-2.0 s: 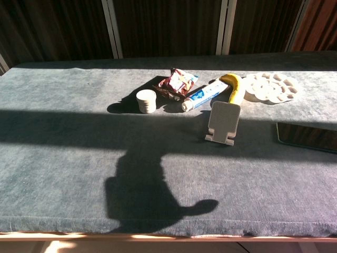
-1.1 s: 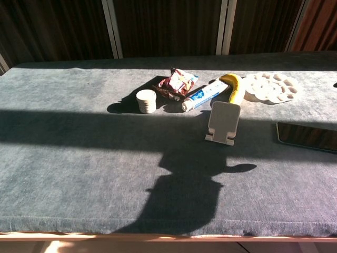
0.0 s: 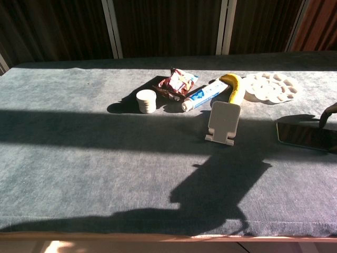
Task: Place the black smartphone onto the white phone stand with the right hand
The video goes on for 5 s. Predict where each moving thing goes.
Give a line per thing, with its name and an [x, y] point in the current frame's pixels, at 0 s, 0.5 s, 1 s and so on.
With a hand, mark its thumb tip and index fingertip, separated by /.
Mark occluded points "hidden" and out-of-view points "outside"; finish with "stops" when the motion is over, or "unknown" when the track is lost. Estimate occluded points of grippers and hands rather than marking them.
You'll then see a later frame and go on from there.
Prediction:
black smartphone: [312, 138] [310, 135] [312, 136] [314, 134] [321, 123] [328, 108] [332, 94] [315, 82] [289, 78] [255, 82] [240, 93]
right robot hand: [329, 150]/[321, 128] [325, 150]/[320, 128] [326, 152]/[323, 127] [329, 153]/[324, 126] [336, 139]/[334, 112] [336, 118]/[336, 92] [336, 100]/[333, 76] [336, 86]/[316, 60] [316, 78]/[281, 56] [282, 81]/[238, 63] [264, 93]/[220, 73]

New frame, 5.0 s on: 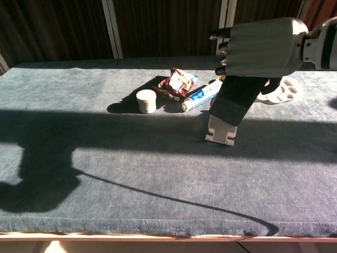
black smartphone: [240, 93] [235, 103] [232, 109] [231, 109] [228, 109] [230, 109] [231, 109] [229, 107] stops
right robot hand: [264, 93]/[220, 73] [260, 102]/[216, 85] [258, 107]/[215, 90] [256, 106]/[215, 90] [254, 104]/[214, 90] [255, 102]/[214, 89] [255, 102]/[213, 88] [251, 102]/[205, 88] [252, 100]/[197, 81] [269, 104]/[222, 51] outside

